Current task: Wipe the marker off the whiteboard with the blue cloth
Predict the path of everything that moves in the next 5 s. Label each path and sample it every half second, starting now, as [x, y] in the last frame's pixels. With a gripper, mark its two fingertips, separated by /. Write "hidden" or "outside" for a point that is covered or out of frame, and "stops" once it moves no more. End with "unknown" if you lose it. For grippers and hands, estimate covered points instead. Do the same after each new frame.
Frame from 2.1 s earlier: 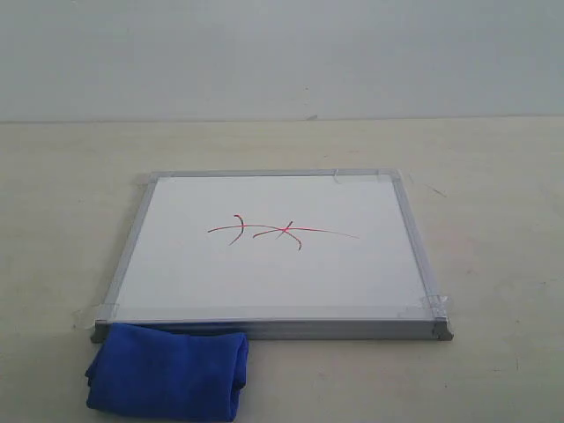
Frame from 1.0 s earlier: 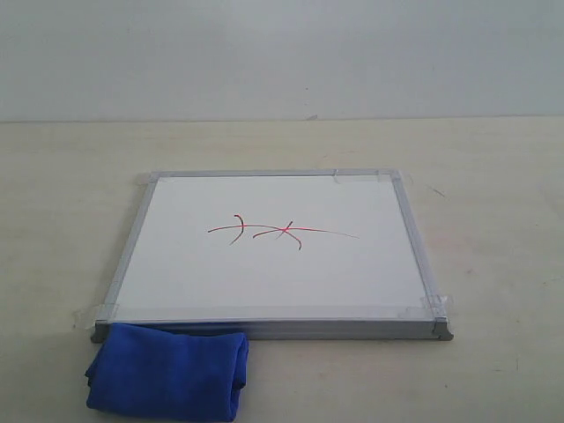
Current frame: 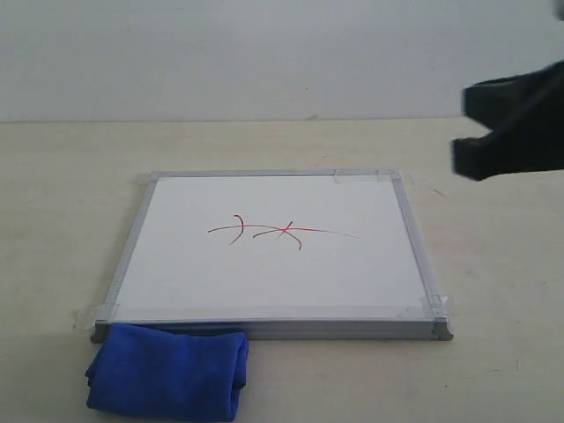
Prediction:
blue cloth: [167, 372] [167, 372] [167, 372] [169, 372] [170, 372] [180, 346] [196, 304] [211, 261] [247, 238] [282, 231] [302, 228]
robot's right gripper: [466, 102]/[466, 102] [230, 297]/[230, 297] [128, 393]/[135, 366] outside/[147, 360] [137, 411]/[150, 374] [127, 337]/[131, 327] [186, 182]/[192, 177] [166, 228]/[173, 226] [260, 219]/[266, 217] [205, 245]/[210, 241] [298, 210]/[303, 207]

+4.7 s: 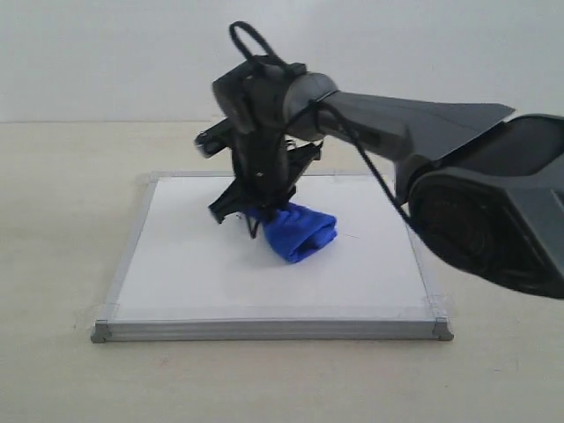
blue cloth: [293, 230] [308, 226] [275, 226] [264, 223] [313, 220] [269, 249] [363, 226] [349, 249] [321, 248] [330, 245] [372, 248]
robot's right gripper: [261, 223]/[266, 220] [273, 222]/[278, 219] [228, 219]/[234, 217] [219, 216]/[224, 213] [294, 209]/[300, 206] [217, 259]/[222, 253] [338, 221]/[344, 219] [337, 245]/[343, 241] [275, 255]/[280, 251] [268, 248]/[273, 245] [341, 217]/[347, 214]

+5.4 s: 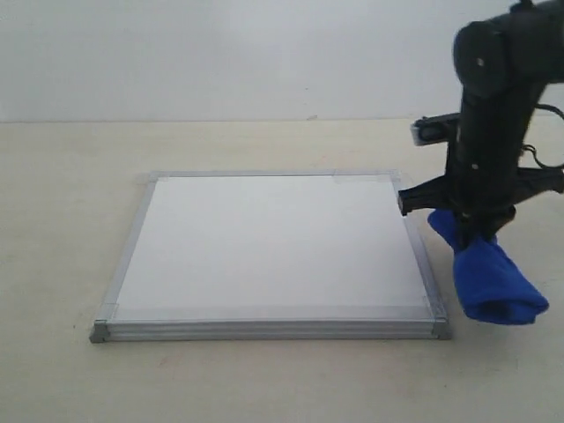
blue cloth: [487, 272] [471, 268] [471, 269] [466, 264] stops
robot's right gripper: [458, 248]/[466, 247] [444, 242]/[452, 243] [445, 243]/[452, 242] [429, 241]/[471, 238] [550, 177]/[550, 177] outside outside outside outside stops

